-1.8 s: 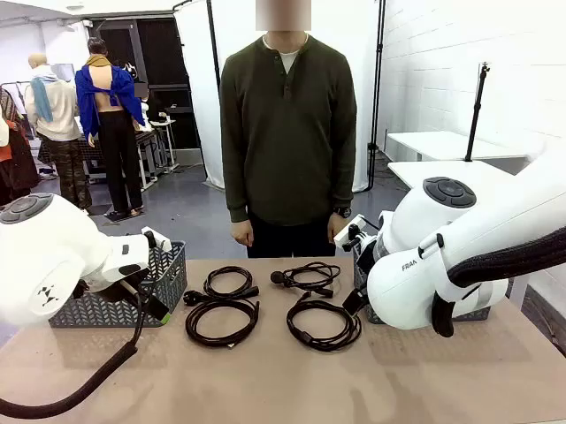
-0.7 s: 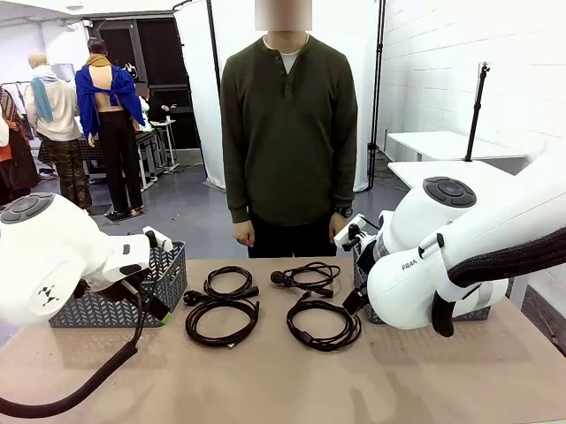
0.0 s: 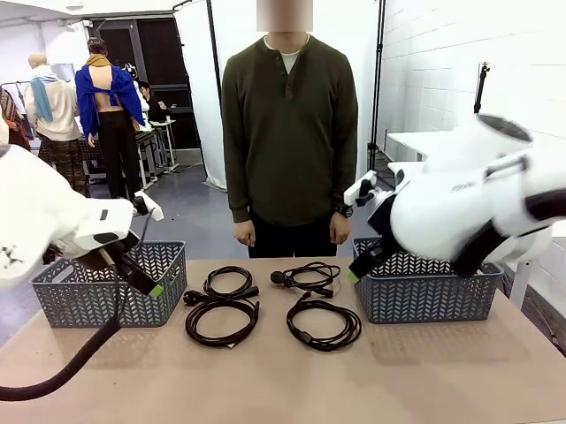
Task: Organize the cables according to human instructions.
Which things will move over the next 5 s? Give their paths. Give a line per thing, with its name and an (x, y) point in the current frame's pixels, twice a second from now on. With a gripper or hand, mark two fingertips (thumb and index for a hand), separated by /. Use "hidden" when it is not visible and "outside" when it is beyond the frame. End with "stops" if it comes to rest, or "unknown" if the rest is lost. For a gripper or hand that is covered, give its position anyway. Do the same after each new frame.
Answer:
hand on the left: (253, 243)/(249, 246) (254, 243)/(250, 246) (254, 243)/(250, 246) (253, 243)/(250, 246) (253, 243)/(249, 246) (253, 243)/(250, 246) (261, 241)/(257, 244) (271, 238)/(268, 241) (270, 242)/(266, 244) (252, 244)/(247, 247) (237, 245)/(233, 248)
hand on the right: (332, 240)/(337, 244) (333, 240)/(338, 244) (333, 240)/(338, 244) (332, 240)/(337, 244) (332, 240)/(336, 244) (349, 235)/(357, 239) (385, 231)/(404, 233) (392, 232)/(415, 232) (392, 232)/(416, 232) (393, 230)/(412, 232) (393, 229)/(409, 233)
robot's left gripper: (158, 293)/(135, 271) (125, 299)/(113, 277) (111, 291)/(106, 270) stops
robot's right gripper: (379, 261)/(351, 279) (396, 245)/(375, 266) (403, 248)/(388, 270) (404, 246)/(390, 269) (405, 246)/(390, 269) (405, 246)/(390, 269) (405, 246)/(390, 269) (405, 246)/(390, 269) (405, 246)/(390, 269) (405, 246)/(390, 269) (384, 242)/(360, 264)

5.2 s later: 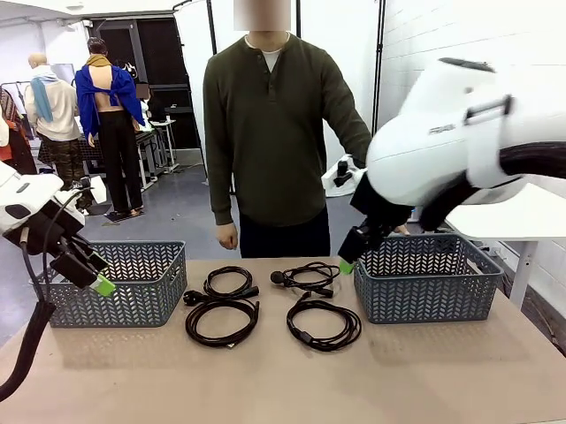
hand on the left: (235, 246)/(231, 248) (249, 247)/(245, 250) stops
robot's right gripper: (372, 249)/(346, 269) (347, 257)/(316, 275) (340, 272)/(310, 289) (340, 268)/(310, 286) (335, 280)/(303, 296) (318, 294)/(284, 306) (314, 310)/(279, 320) (310, 309)/(275, 317) (312, 317)/(277, 326) (312, 319)/(278, 327) (313, 323)/(278, 332)

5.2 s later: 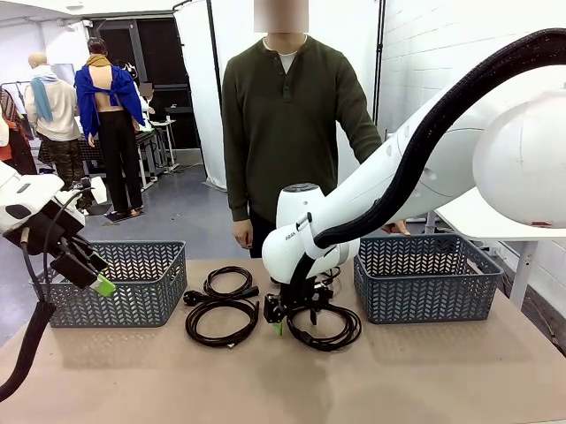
coiled black cable: (324, 324) (324, 324) (328, 321) (324, 304) (319, 288) (319, 268) (327, 249) (327, 248) (348, 236) (387, 223) (400, 223)
hand on the right: (391, 231)/(409, 235) (391, 231)/(409, 235) (391, 231)/(409, 235) (372, 233)/(387, 237) (354, 235)/(364, 239) (338, 237)/(344, 240) stops
robot's right gripper: (312, 324)/(279, 333) (304, 327)/(288, 331) (297, 329)/(293, 330) (290, 330)/(285, 331) (285, 311)/(281, 313) (309, 287)/(308, 291) (325, 270)/(325, 273) (323, 272)/(322, 275) (348, 257)/(348, 260) (390, 240)/(390, 243) (412, 243)/(413, 245)

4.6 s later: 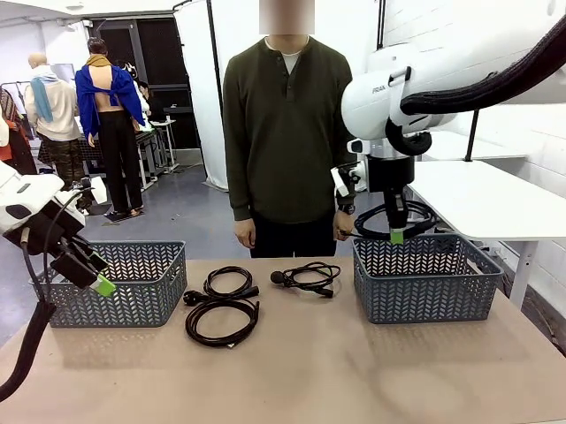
coiled black cable: (394, 221) (402, 224) (408, 226) (408, 226) (414, 234) (419, 240) (419, 249) (420, 288) (420, 299) stops
robot's right gripper: (397, 240)/(397, 242) (414, 244)/(415, 246) (413, 244)/(414, 246) (413, 244)/(414, 246) (418, 251)/(419, 254) (425, 258)/(426, 260) (426, 269)/(427, 271) (422, 267)/(427, 275) (415, 248)/(425, 264) (415, 248)/(425, 265) (411, 244)/(418, 261)

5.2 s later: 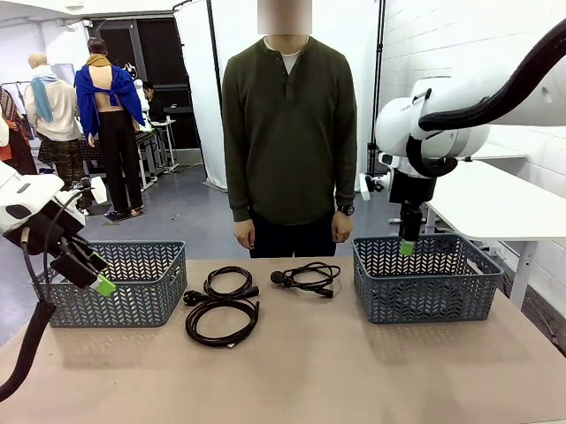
hand on the left: (253, 246)/(249, 249) (253, 246)/(249, 248) (253, 246)/(248, 248) (252, 246)/(248, 248) (252, 246)/(248, 249) (253, 246)/(248, 249) (254, 246)/(249, 249) (257, 243)/(253, 245) (262, 240)/(258, 242) (265, 241)/(261, 244) (260, 243)/(256, 246)
hand on the right: (333, 239)/(338, 242) (333, 239)/(338, 242) (333, 239)/(338, 242) (333, 239)/(338, 242) (333, 239)/(338, 242) (333, 239)/(338, 242) (348, 238)/(356, 241) (373, 234)/(388, 237) (393, 231)/(414, 234) stops
robot's right gripper: (404, 238)/(405, 254) (383, 239)/(376, 256) (371, 252)/(361, 275) (364, 270)/(353, 294) stops

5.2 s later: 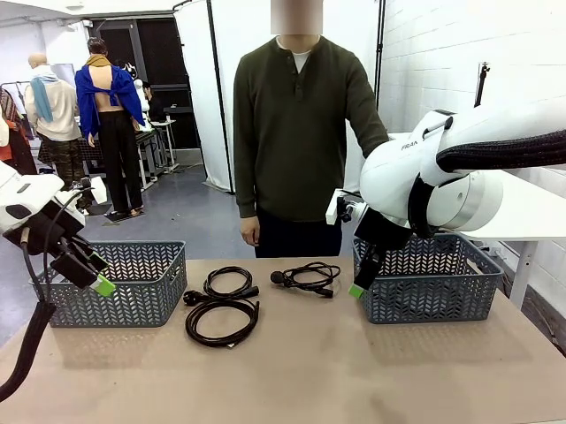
robot's right gripper: (364, 270)/(353, 294) (351, 266)/(343, 289) (328, 264)/(325, 286) (323, 264)/(323, 286) (321, 264)/(321, 286) (321, 263)/(321, 286) (317, 256)/(316, 277) (309, 260)/(303, 280) (309, 268)/(303, 287) (308, 268)/(302, 287) (307, 273)/(301, 292)

